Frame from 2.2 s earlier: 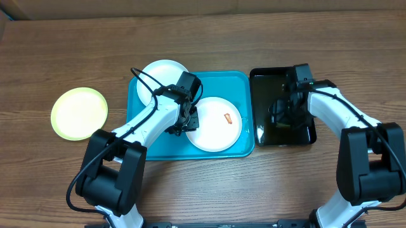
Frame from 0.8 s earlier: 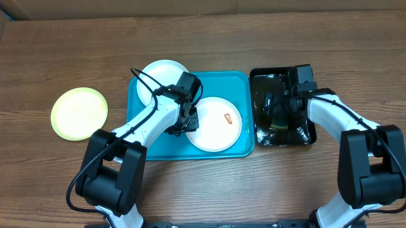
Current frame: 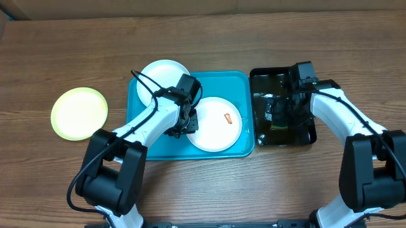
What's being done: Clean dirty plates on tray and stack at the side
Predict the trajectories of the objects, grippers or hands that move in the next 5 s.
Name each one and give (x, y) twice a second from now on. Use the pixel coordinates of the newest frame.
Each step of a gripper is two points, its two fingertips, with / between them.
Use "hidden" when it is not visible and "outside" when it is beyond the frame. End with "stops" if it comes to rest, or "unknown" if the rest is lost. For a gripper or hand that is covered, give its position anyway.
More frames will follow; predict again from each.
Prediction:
green and yellow sponge: (280, 116) (279, 117) (281, 117) (285, 116) (288, 116) (283, 112) (273, 112) (247, 110) (227, 120) stops
robot's right gripper: (266, 116)/(294, 120) (269, 115)/(288, 118) (277, 119)/(279, 119) (282, 113)/(283, 113) (290, 116)/(290, 116) (286, 108)/(286, 108) (284, 112)/(284, 112) (242, 108)/(243, 108) (234, 117)/(234, 117) (233, 120)/(233, 120) (228, 120)/(228, 120)

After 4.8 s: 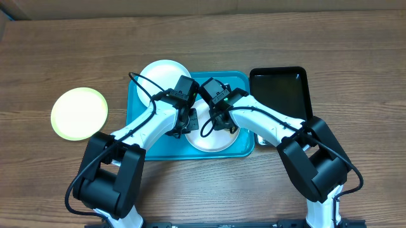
pale pink plate: (213, 125) (213, 125) (213, 125) (212, 125) (212, 125) (213, 125) (215, 123) (220, 111) (224, 98) (243, 95) (255, 90)
green and yellow sponge: (227, 123) (226, 123) (215, 122) (248, 115) (281, 108) (289, 108) stops
robot's left gripper: (184, 128)/(184, 128) (184, 128)/(184, 128) (184, 128)/(184, 128) (184, 128)/(184, 128) (181, 132)/(187, 130) (184, 131)/(184, 131) (185, 123)/(185, 123) (179, 111)/(179, 111) (195, 99)/(195, 99) (213, 94)/(213, 94) (224, 87)/(224, 87)
robot's right gripper: (228, 120)/(228, 120) (225, 121)/(225, 121) (214, 123)/(214, 123) (254, 101)/(254, 101) (288, 103)/(288, 103) (280, 108)/(295, 111) (288, 75)/(318, 83) (289, 75)/(319, 83) (289, 75)/(319, 83) (288, 71)/(318, 79) (343, 67)/(365, 89)

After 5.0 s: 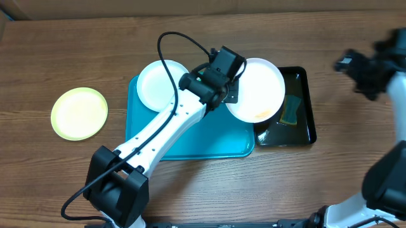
pale pink plate: (255, 90) (263, 74) (273, 63) (280, 60) (271, 60) (246, 65) (200, 68) (98, 88) (71, 110) (79, 113) (79, 113)
robot's left gripper: (224, 87)/(224, 87) (230, 71)/(230, 71) (240, 56)/(240, 56) (255, 49)/(255, 49) (253, 47)/(253, 47) (246, 60)/(246, 60) (163, 70)/(163, 70) (57, 113)/(57, 113) (53, 133)/(54, 131) (75, 124)/(88, 102) (120, 99)/(136, 90)
robot's right gripper: (343, 67)/(365, 89) (387, 80)/(402, 108) stops

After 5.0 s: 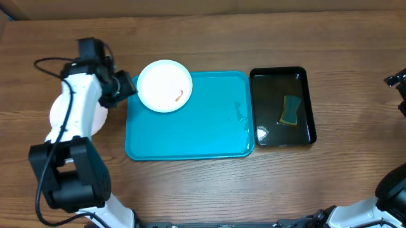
white plate: (164, 86) (172, 99) (181, 113) (189, 121) (193, 123) (197, 118) (191, 115) (193, 108) (192, 107) (189, 111) (189, 111)
robot's left gripper: (120, 99)/(136, 90) (135, 101)/(148, 96) (149, 115)/(149, 115) (164, 128)/(173, 126) (165, 105)/(175, 106) (168, 118)/(168, 118) (162, 115)/(168, 114) (164, 110)/(170, 109) (166, 114)/(167, 114) (160, 122)/(165, 121) (156, 123)/(166, 121)
robot's right gripper: (387, 80)/(402, 108) (387, 80)/(402, 108) (387, 80)/(402, 108) (387, 80)/(402, 108) (387, 80)/(402, 108) (387, 80)/(402, 108) (387, 80)/(402, 108) (379, 83)/(391, 111) (301, 87)/(323, 107) (281, 104)/(313, 113) (284, 104)/(306, 111)

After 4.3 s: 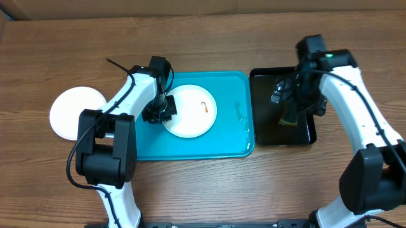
green and yellow sponge: (290, 110) (289, 112) (288, 113) (287, 115) (284, 115) (283, 114) (282, 113) (280, 114) (279, 114) (278, 115) (281, 112)
robot's right gripper: (276, 102)/(307, 111) (287, 101)/(311, 108) (284, 115)/(297, 119) (273, 118)/(296, 122) (273, 106)/(299, 111) (273, 105)/(296, 111) (280, 104)/(286, 105) (275, 109)/(288, 112) (276, 111)/(287, 114) (276, 110)/(286, 114) (272, 111)/(289, 117)

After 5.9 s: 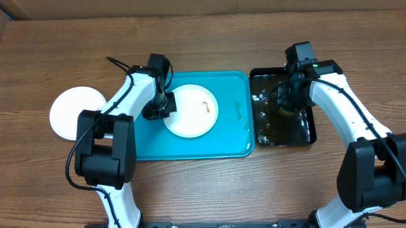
white plate: (190, 111) (191, 111) (192, 110) (197, 110) (200, 111) stops
green and yellow sponge: (287, 104) (287, 103) (286, 101) (261, 97) (216, 108) (211, 113) (211, 113) (215, 113) (210, 112) (230, 92) (278, 87)
robot's left gripper: (164, 117)/(165, 117) (165, 117)/(165, 117) (165, 117)/(165, 117) (171, 117)/(171, 117) (174, 117)/(174, 117) stops
robot's right gripper: (289, 101)/(289, 101) (293, 98)/(293, 98) (292, 98)/(292, 98) (254, 90)/(254, 90) (217, 100)/(217, 100) (220, 107)/(221, 107) (222, 106)/(222, 106) (223, 104)/(223, 104) (207, 111)/(207, 111) (229, 94)/(229, 94) (284, 89)/(284, 89)

